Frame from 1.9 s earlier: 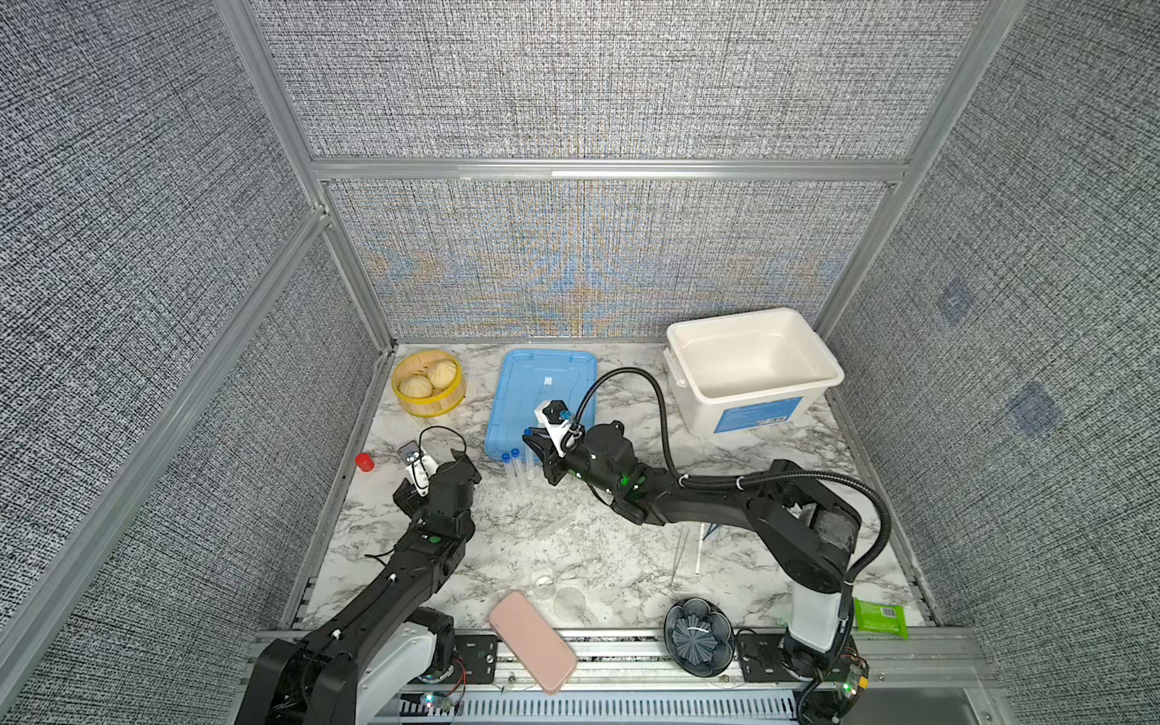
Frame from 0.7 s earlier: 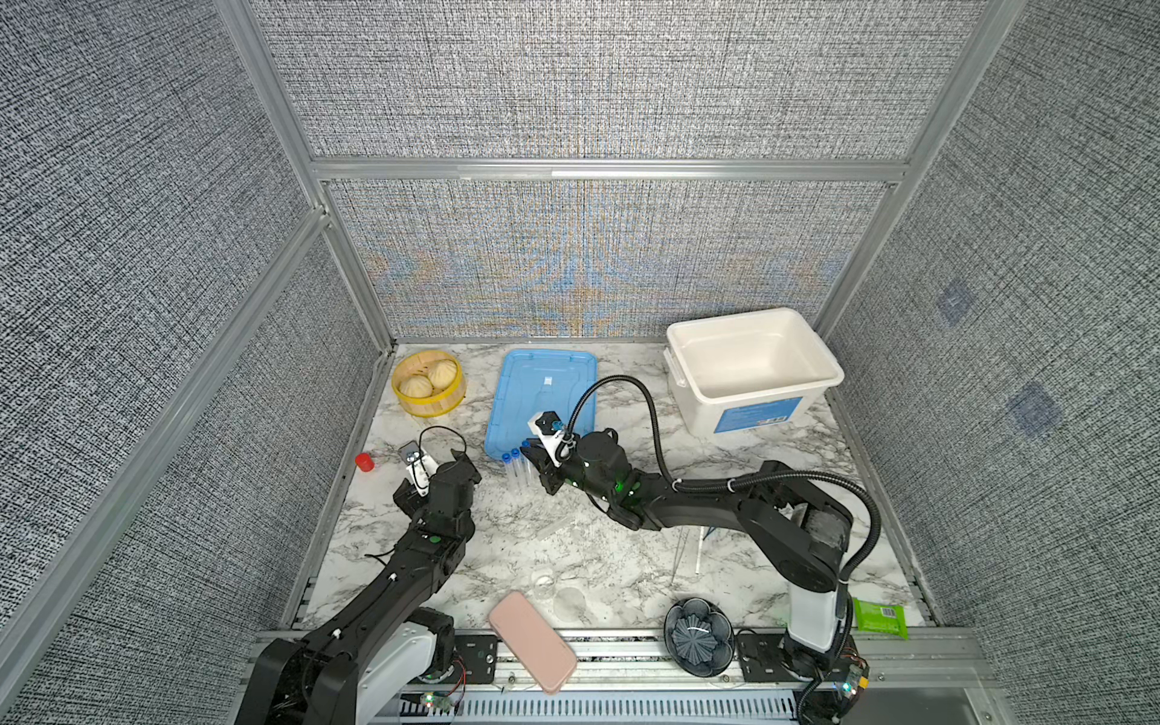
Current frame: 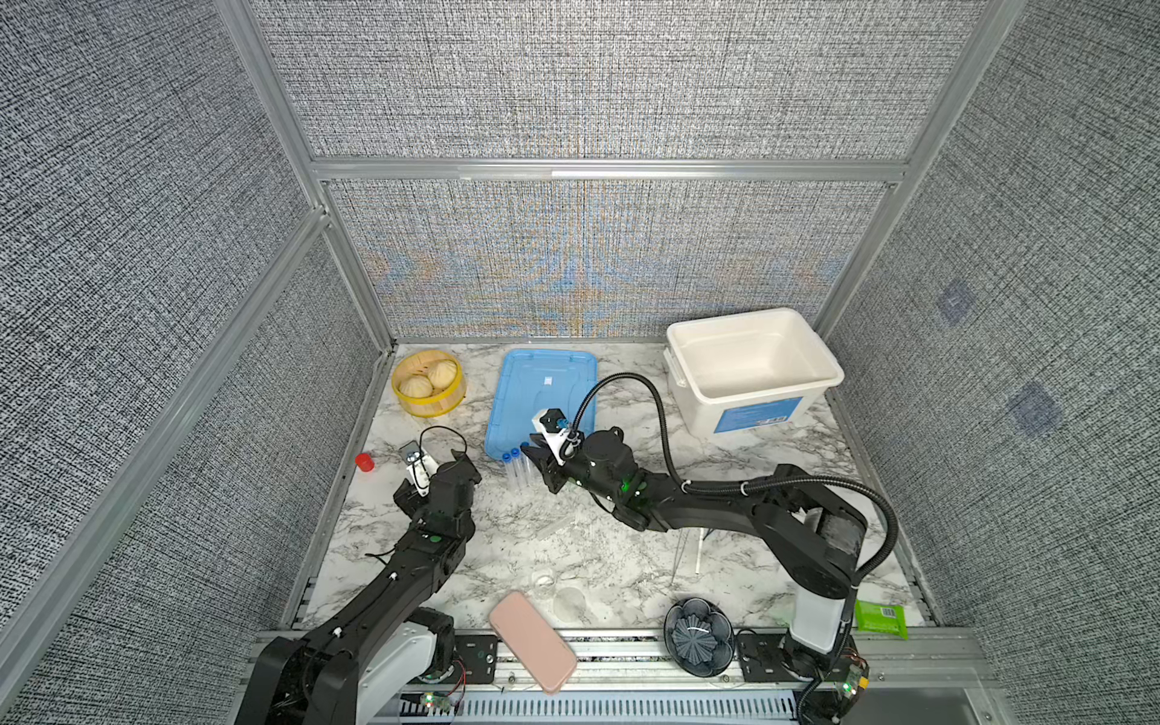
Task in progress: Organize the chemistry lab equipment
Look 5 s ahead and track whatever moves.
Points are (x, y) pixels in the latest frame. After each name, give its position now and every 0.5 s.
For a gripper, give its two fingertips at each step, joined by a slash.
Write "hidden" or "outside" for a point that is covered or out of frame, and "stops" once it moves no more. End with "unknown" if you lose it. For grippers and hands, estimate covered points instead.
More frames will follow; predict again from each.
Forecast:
white plastic bin: (750, 370) (750, 370) (750, 370) (750, 370) (750, 370) (750, 370) (745, 373) (741, 375) (741, 375) (733, 375) (724, 377)
robot's right gripper: (521, 446)/(529, 438) (539, 408)/(553, 399) (592, 403)/(613, 400) (627, 443)/(651, 438) (676, 444)/(710, 441) (677, 379)/(710, 377) (654, 390)/(682, 387) (659, 372)/(690, 369) (664, 373)/(695, 369) (653, 379)/(683, 374) (643, 379)/(669, 374)

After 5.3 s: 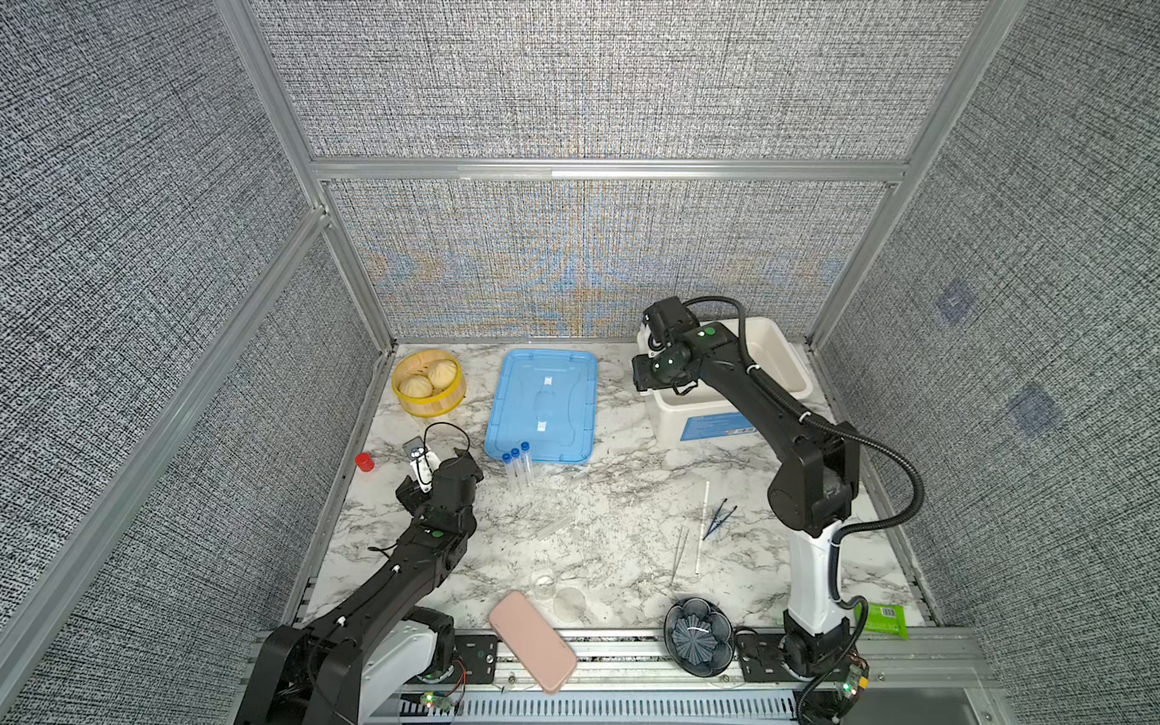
white plastic bin: (721, 379) (706, 383) (694, 386) stops
small clear glass flask: (542, 575) (542, 575) (542, 575) (542, 575) (542, 575) (542, 575) (542, 575) (542, 575) (545, 573) (564, 560) (626, 495)
robot's left gripper: (411, 477)/(455, 452) (411, 477)/(455, 452) (409, 476)/(454, 450) (404, 469)/(448, 440) (408, 477)/(450, 444) (395, 498)/(434, 461) (401, 508)/(436, 469) stops
robot's right gripper: (635, 380)/(659, 377) (610, 387)/(633, 386) (606, 385)/(633, 385) (654, 427)/(683, 421) (645, 497)/(668, 486) (562, 562)/(573, 539) (541, 580)/(549, 561) (544, 575)/(548, 566) (550, 570)/(550, 569) (560, 546)/(561, 545) (616, 482)/(617, 481)

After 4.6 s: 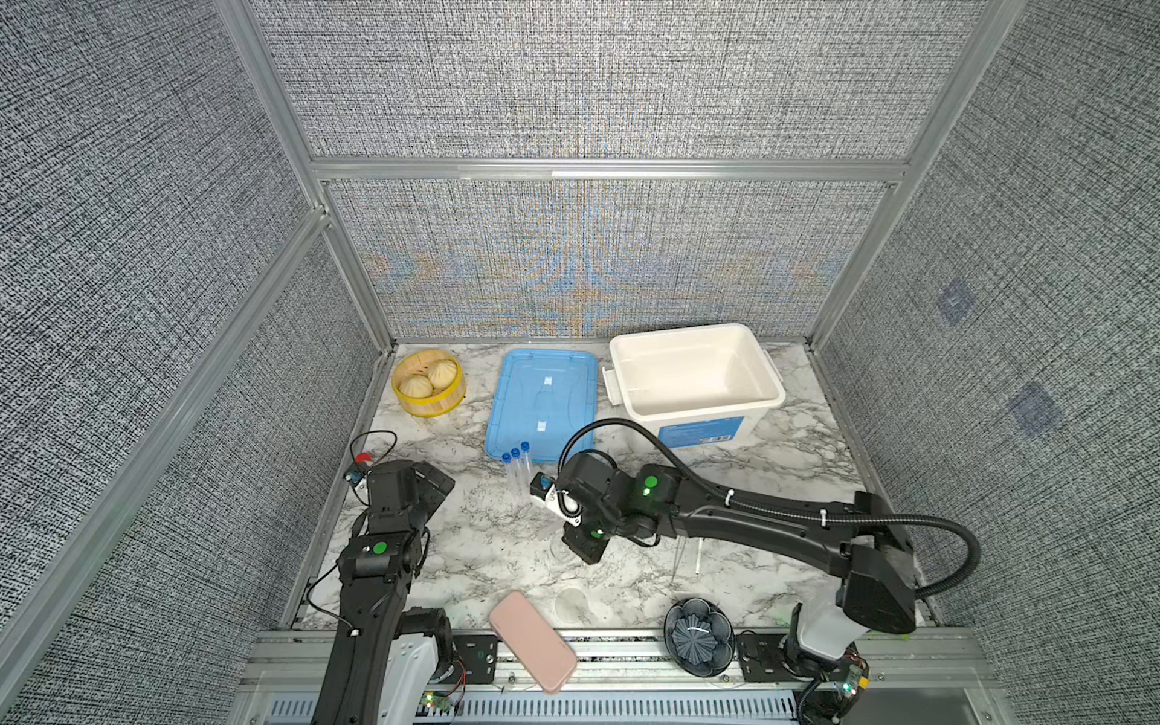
small clear glass flask: (571, 553) (640, 480) (649, 406) (650, 386) (646, 393) (643, 393) (642, 390) (642, 390) hidden (642, 390) (642, 390)
robot's right gripper: (567, 537)/(567, 536) (630, 462)/(631, 461) (666, 379)/(667, 378) (660, 387)/(661, 387) (654, 414)/(655, 413) (650, 420)/(652, 420) (651, 403)/(666, 400) (629, 390)/(645, 382) (580, 533)/(587, 512) (565, 612)/(565, 587) (569, 605)/(569, 591)

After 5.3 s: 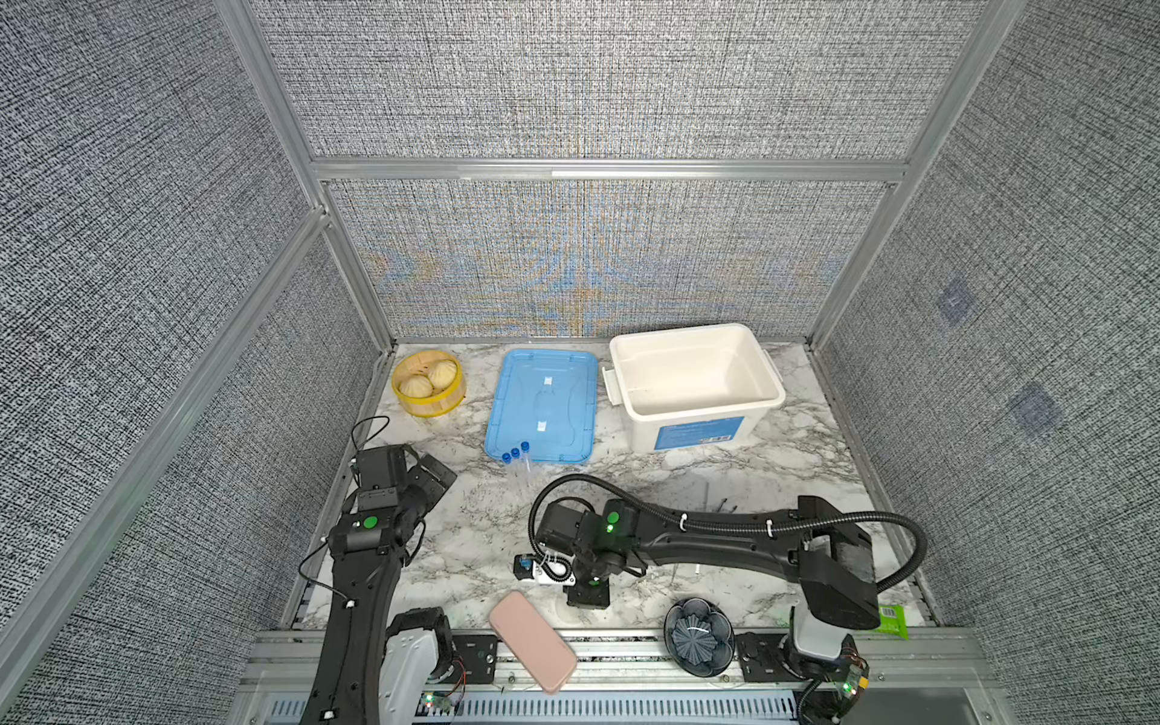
clear glass beaker: (573, 598) (619, 526) (663, 440) (679, 388) (659, 381) (642, 382) (650, 390) stops
robot's left gripper: (411, 509)/(444, 468) (413, 514)/(445, 473) (417, 510)/(448, 469) (422, 510)/(451, 470) (429, 513)/(459, 474) (424, 514)/(456, 476) (422, 517)/(455, 479) (417, 522)/(451, 483) (420, 516)/(452, 477) (425, 505)/(453, 465) (406, 476)/(442, 442)
robot's right gripper: (572, 596)/(572, 593) (592, 519)/(592, 516) (681, 389)/(683, 388) (696, 381)/(697, 381) (675, 381)/(677, 381) (642, 378)/(643, 377) (649, 384)/(650, 384) (649, 380)/(650, 379) (644, 378)/(648, 368) (654, 350)/(664, 341) (695, 401)/(708, 398)

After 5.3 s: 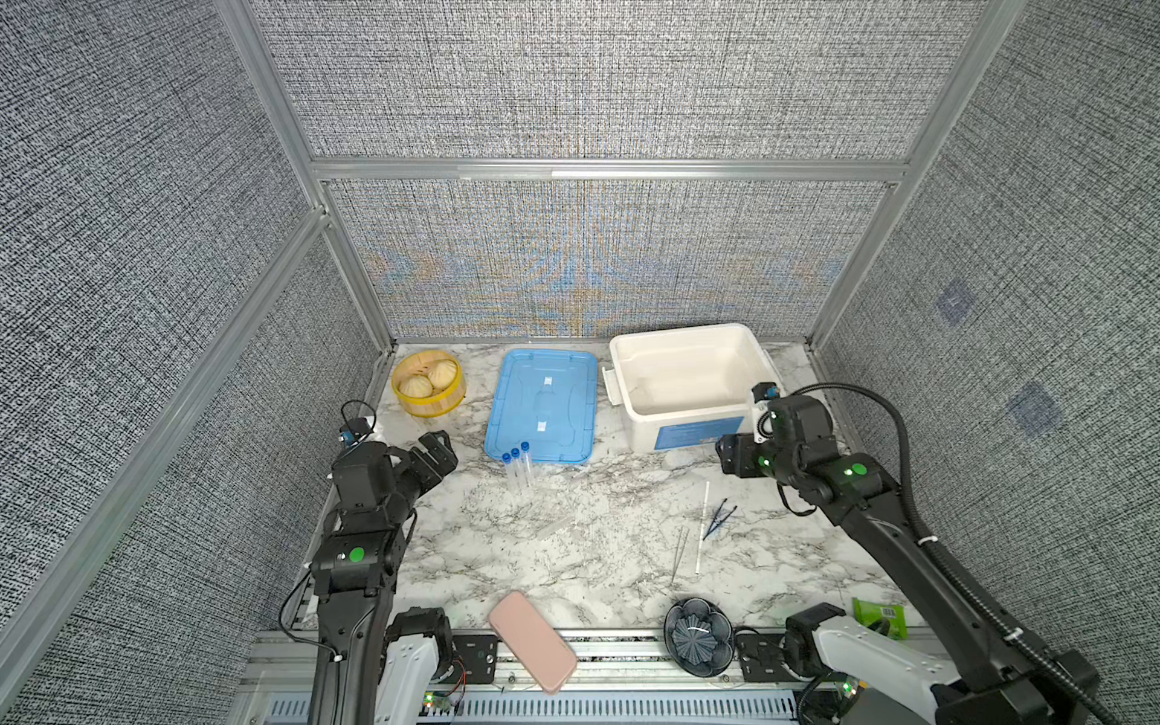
blue tweezers: (720, 520) (720, 520) (720, 520) (720, 520) (720, 520) (724, 525) (730, 531) (731, 518) (733, 454) (719, 386) (727, 379)
robot's left gripper: (405, 464)/(446, 434) (437, 431)/(488, 418) (507, 419)/(557, 426) (530, 417)/(579, 427) (535, 419)/(583, 430) (530, 419)/(578, 431) (532, 417)/(580, 428) (533, 416)/(581, 426) (533, 415)/(582, 425) (534, 419)/(582, 427) (531, 426)/(579, 432)
robot's right gripper: (718, 445)/(757, 444) (752, 476)/(793, 494) (733, 505)/(778, 536) (719, 513)/(748, 537) (715, 514)/(738, 534) (719, 525)/(733, 537) (727, 533)/(734, 539) (729, 531)/(731, 533) (736, 467)/(739, 469) (714, 364)/(716, 364) (724, 370)/(726, 370)

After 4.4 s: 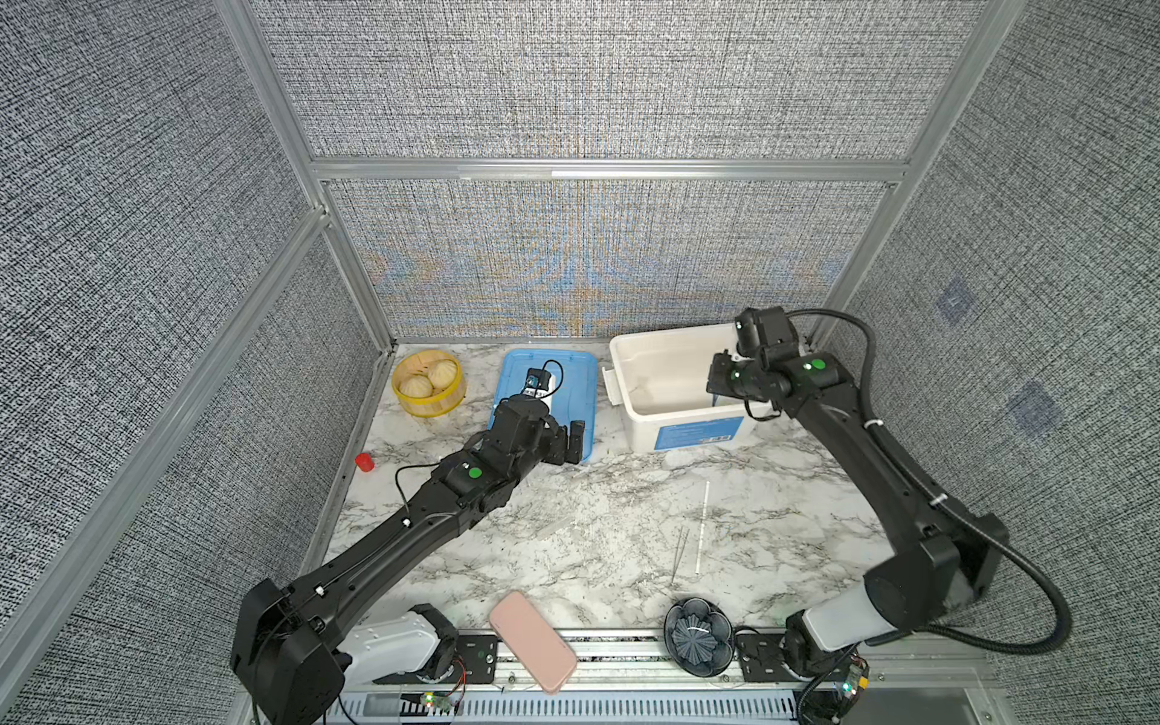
robot's left gripper: (533, 415)/(582, 424) (531, 425)/(579, 430) (533, 428)/(581, 432) (535, 428)/(583, 432) (538, 428)/(585, 432) (535, 426)/(583, 430) (516, 425)/(565, 431) (509, 424)/(559, 428) (500, 422)/(551, 425) stops
robot's right gripper: (719, 376)/(721, 377) (718, 366)/(720, 365) (734, 393)/(736, 393) (731, 405)/(732, 404) (729, 409)/(739, 406) (728, 388)/(741, 383) (726, 362)/(742, 359) (739, 432)/(757, 433) (692, 516)/(714, 523) (672, 536)/(692, 545) (677, 546)/(689, 551)

